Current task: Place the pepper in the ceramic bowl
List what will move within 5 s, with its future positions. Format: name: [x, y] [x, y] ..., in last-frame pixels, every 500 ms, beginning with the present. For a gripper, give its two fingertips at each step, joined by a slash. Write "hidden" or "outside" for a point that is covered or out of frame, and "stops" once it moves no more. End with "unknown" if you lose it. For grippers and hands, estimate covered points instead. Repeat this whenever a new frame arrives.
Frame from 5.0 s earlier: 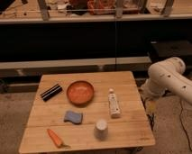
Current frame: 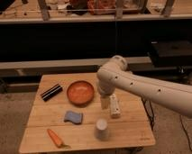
robot's right gripper: [105, 104]/[99, 83] [97, 103]/[91, 83] [92, 103]/[85, 83] [89, 104]/[81, 84] [85, 104]/[77, 84] [83, 105]/[74, 85] [79, 106]/[69, 87] [74, 109]/[64, 91] [69, 112]/[58, 94] [65, 116]/[53, 98] [63, 119]/[49, 103]

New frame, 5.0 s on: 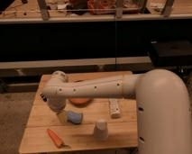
robot's right gripper: [63, 119]/[49, 103] [61, 122]/[46, 106] [59, 124]/[43, 109] [59, 125]/[41, 112] [59, 126]/[40, 114] [59, 127]/[39, 116] [59, 129]/[39, 119] [60, 131]/[39, 122] [60, 132]/[40, 123] [61, 132]/[41, 123] [62, 131]/[41, 123]

